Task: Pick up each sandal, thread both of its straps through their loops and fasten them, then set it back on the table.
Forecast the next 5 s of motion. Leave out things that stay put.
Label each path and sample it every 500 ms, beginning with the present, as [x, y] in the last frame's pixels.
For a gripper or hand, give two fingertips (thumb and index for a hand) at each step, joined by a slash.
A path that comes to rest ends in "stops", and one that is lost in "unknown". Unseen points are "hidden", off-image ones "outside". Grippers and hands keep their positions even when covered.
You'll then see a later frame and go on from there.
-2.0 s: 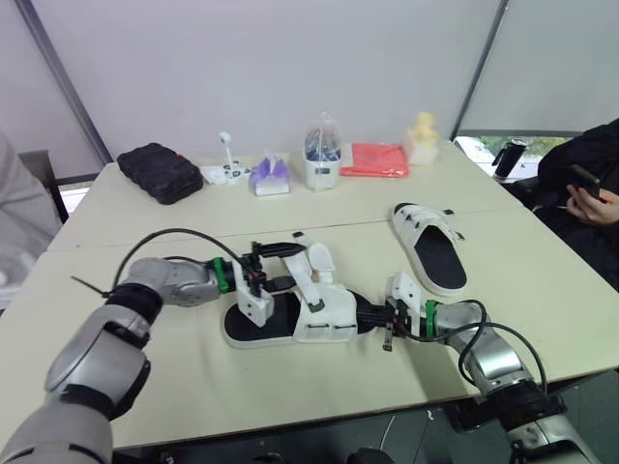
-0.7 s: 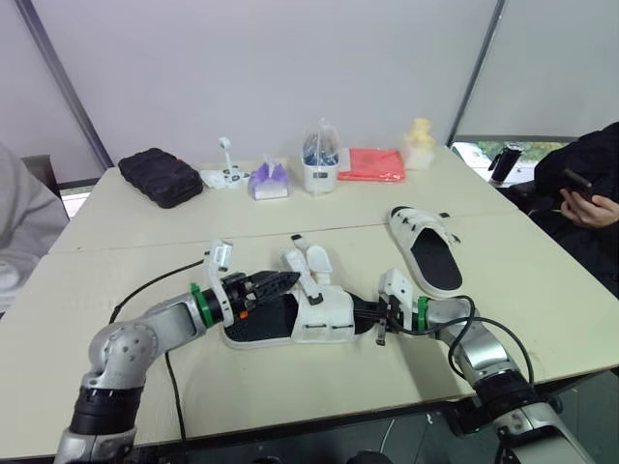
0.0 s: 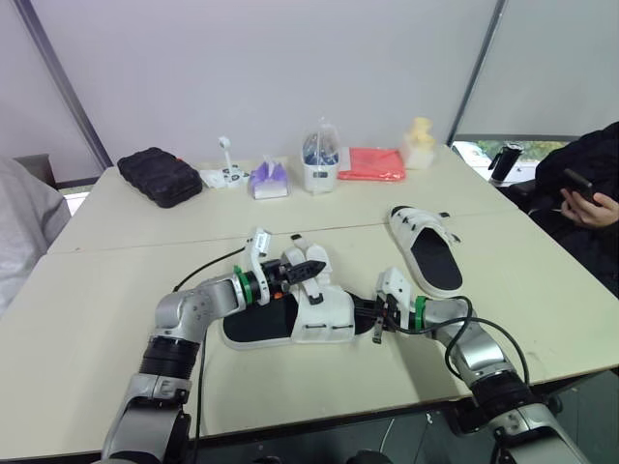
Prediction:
left gripper: [311, 268]/[326, 264] [317, 262]/[321, 260] [322, 270]/[326, 269] [328, 286]/[332, 286] [324, 271]/[328, 270] [326, 277]/[330, 276] [327, 286]/[331, 286] [326, 298]/[330, 300] [300, 317]/[309, 333] [287, 342]/[297, 375] [307, 350]/[318, 383]

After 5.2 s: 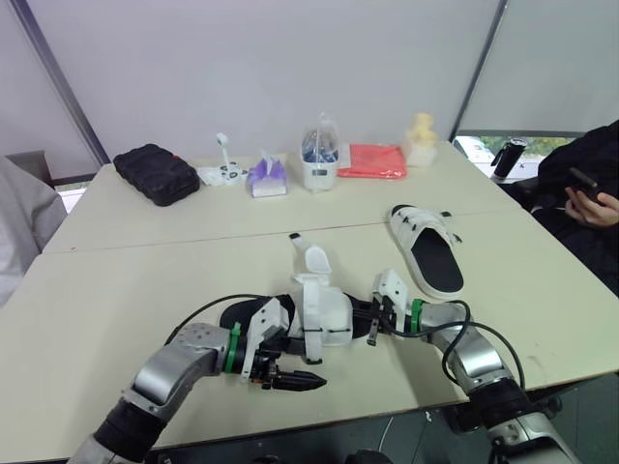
white sandal with black insole: [300, 312] [299, 313] [296, 314] [294, 308] [293, 305] [292, 305] [292, 305] [295, 302] [298, 299] stops
left gripper: [316, 349]/[328, 382] [318, 370]/[325, 384] [318, 373]/[320, 377] [322, 305]/[325, 306] [310, 267]/[317, 269] [288, 250]/[303, 260] [303, 257]/[308, 260] [307, 258]/[311, 261] [311, 258]/[315, 262] [315, 259]/[318, 263] [283, 267]/[287, 270]
right gripper: [344, 307]/[344, 315] [343, 307]/[343, 315] [341, 306]/[341, 314] [339, 304]/[339, 312] [337, 304]/[337, 312] stops

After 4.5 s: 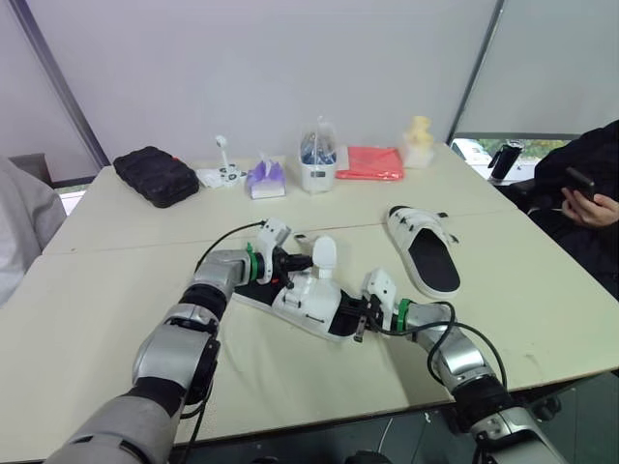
white sandal with black insole: [301, 296] [301, 296] [303, 294] [307, 290] [307, 286] [306, 287] [308, 301] [307, 315] [306, 315] [303, 314] [297, 314]
left gripper: [315, 259]/[318, 263] [283, 267]/[287, 270] [270, 270]/[274, 274] [284, 267]/[288, 272] [283, 257]/[288, 263] [276, 259]/[282, 267] [294, 295]/[296, 304] [290, 288]/[299, 297] [274, 235]/[295, 244] [305, 246]/[313, 248] [330, 239]/[340, 239]
right gripper: [335, 303]/[334, 309] [333, 303]/[332, 309] [334, 302]/[333, 309] [337, 301]/[336, 307] [336, 302]/[335, 307] [334, 304]/[333, 309] [347, 303]/[346, 309] [358, 304]/[357, 311] [357, 310]/[356, 317] [353, 309]/[352, 316] [345, 307]/[344, 314]
human hand: [593, 196]/[563, 189] [590, 194]/[560, 188] [594, 195]/[564, 188] [608, 199]/[577, 191] [613, 199]/[582, 190] [611, 195]/[578, 186] [612, 195]/[579, 187] [613, 196]/[579, 188] [612, 197]/[578, 189] [605, 194]/[572, 186] [595, 189]/[563, 183]

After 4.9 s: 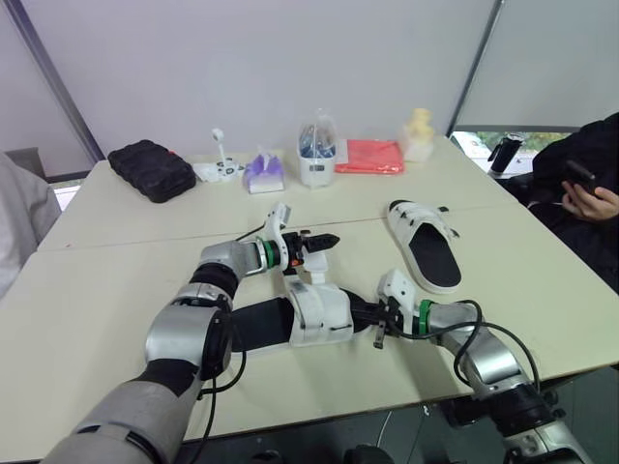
white sandal with black insole: [297, 314] [297, 314] [296, 313] [293, 302] [289, 299] [286, 302] [284, 305] [283, 305] [280, 305] [276, 306] [274, 307]
left gripper: [330, 239]/[340, 239] [329, 240]/[337, 241] [328, 241]/[333, 243] [336, 227]/[340, 229] [333, 249]/[336, 252] [314, 277]/[315, 282] [314, 258]/[326, 299] [300, 230]/[312, 261] [295, 229]/[311, 250] [299, 241]/[310, 255] [303, 255]/[308, 261]
right gripper: [345, 307]/[344, 314] [344, 306]/[343, 313] [342, 304]/[341, 311] [339, 303]/[338, 310] [334, 305]/[333, 312] [331, 305]/[330, 312] [329, 305]/[328, 312] [330, 304]/[329, 311] [327, 304]/[326, 310] stops
human hand: [595, 189]/[563, 183] [594, 189]/[563, 182] [593, 189]/[562, 182] [593, 188]/[562, 182] [589, 188]/[558, 181] [589, 188]/[557, 183] [587, 188]/[555, 181] [590, 191]/[559, 185] [584, 188]/[553, 181] [579, 185]/[548, 179] [576, 183]/[545, 177]

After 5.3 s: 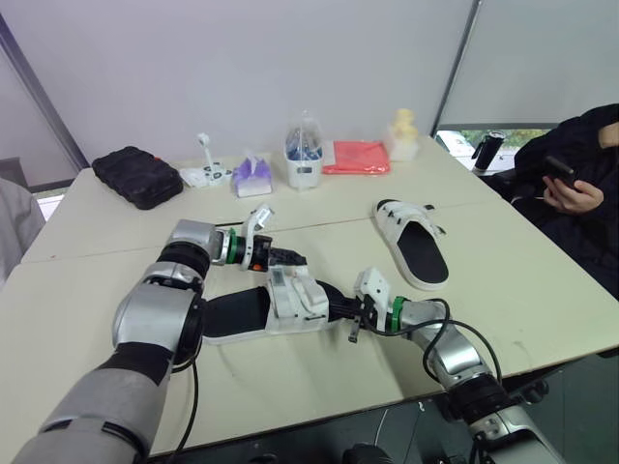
white sandal with black insole: [273, 307] [277, 298] stops
left gripper: [305, 259]/[308, 262] [311, 236]/[314, 239] [306, 222]/[309, 226] [297, 232]/[300, 235] [288, 241]/[292, 244] [284, 248]/[288, 252] [289, 231]/[292, 234] [290, 240]/[292, 243] [283, 226]/[294, 237] [296, 227]/[310, 244] [315, 252]/[321, 262]

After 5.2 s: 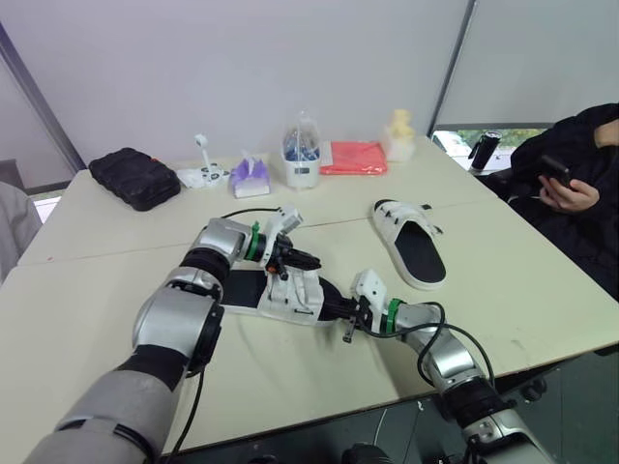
left gripper: [320, 260]/[322, 266] [321, 250]/[322, 255] [322, 240]/[322, 245] [316, 279]/[314, 294] [294, 315]/[289, 359] [275, 315]/[282, 321] [289, 319]/[308, 336] [302, 296]/[315, 306] [316, 273]/[322, 276] [320, 271]/[324, 271] [321, 270]/[325, 270]

